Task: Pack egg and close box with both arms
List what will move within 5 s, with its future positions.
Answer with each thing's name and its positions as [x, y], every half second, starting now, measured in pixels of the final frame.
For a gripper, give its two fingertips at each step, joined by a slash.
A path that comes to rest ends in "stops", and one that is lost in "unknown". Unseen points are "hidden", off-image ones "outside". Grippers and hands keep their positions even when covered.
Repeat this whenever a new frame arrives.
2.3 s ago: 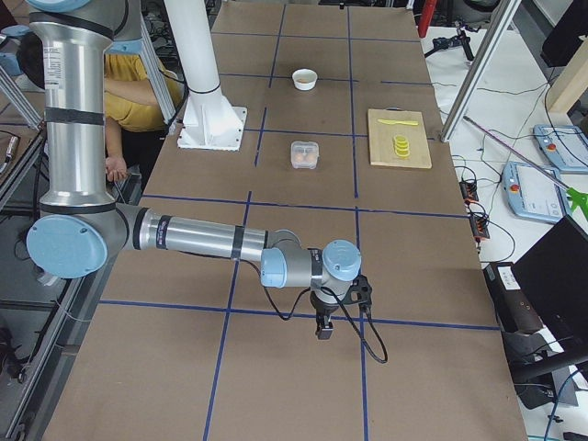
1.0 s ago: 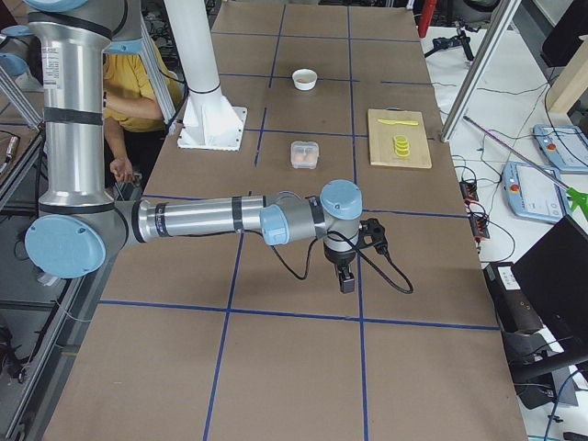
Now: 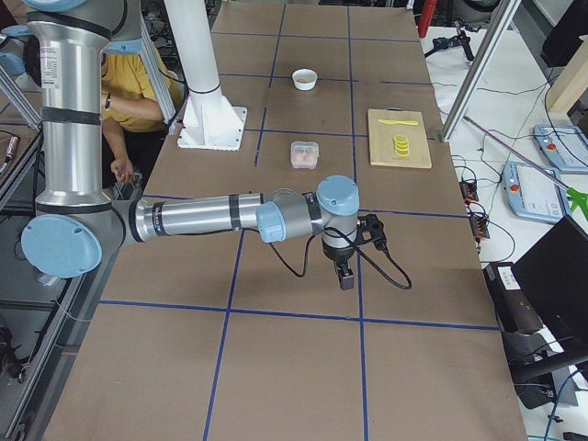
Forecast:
brown egg: [303, 80] [303, 80] [303, 80] [303, 80] [303, 80] [303, 80] hidden hidden hidden hidden [315, 77]
robot's left gripper: outside/[356, 6] [344, 29]/[336, 33] [323, 52]/[320, 58] [310, 70]/[307, 75] [306, 76]/[303, 81] [306, 80]/[303, 85] [305, 82]/[302, 88] [305, 82]/[301, 88] [305, 82]/[303, 86] [311, 78]/[308, 82] [322, 76]/[319, 80]

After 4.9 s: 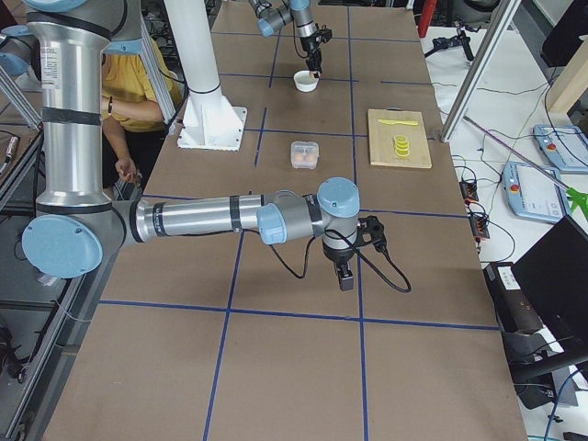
brown egg: [315, 74] [316, 92] [317, 110] [311, 129] [302, 142] [301, 147] stops
robot's left gripper: [321, 75]/[318, 79] [331, 84]/[327, 87] [327, 105]/[320, 107] [316, 133]/[308, 134] [308, 143]/[300, 144] [309, 143]/[301, 144] [314, 139]/[297, 141] [327, 128]/[313, 131] [343, 87]/[330, 93] [376, 26]/[364, 37] outside/[356, 10]

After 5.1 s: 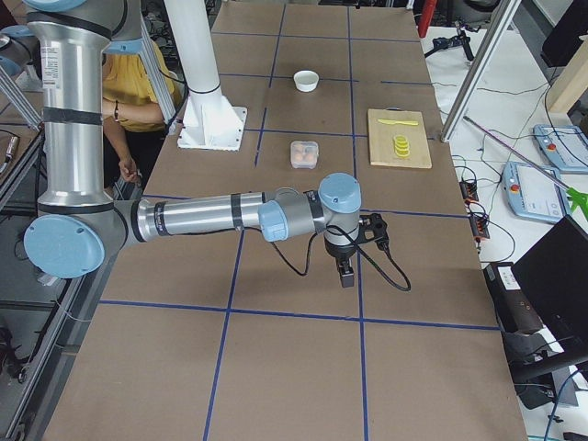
robot's left gripper: outside/[354, 7] outside stops
robot's right gripper: [339, 252]/[346, 281] [341, 239]/[347, 267] [338, 202]/[340, 228] [316, 183]/[316, 203] [305, 161]/[305, 166] [306, 144]/[306, 144] [314, 154]/[314, 154] [323, 195]/[323, 198] [321, 240]/[326, 263] [305, 272]/[308, 303] [292, 287]/[292, 319]

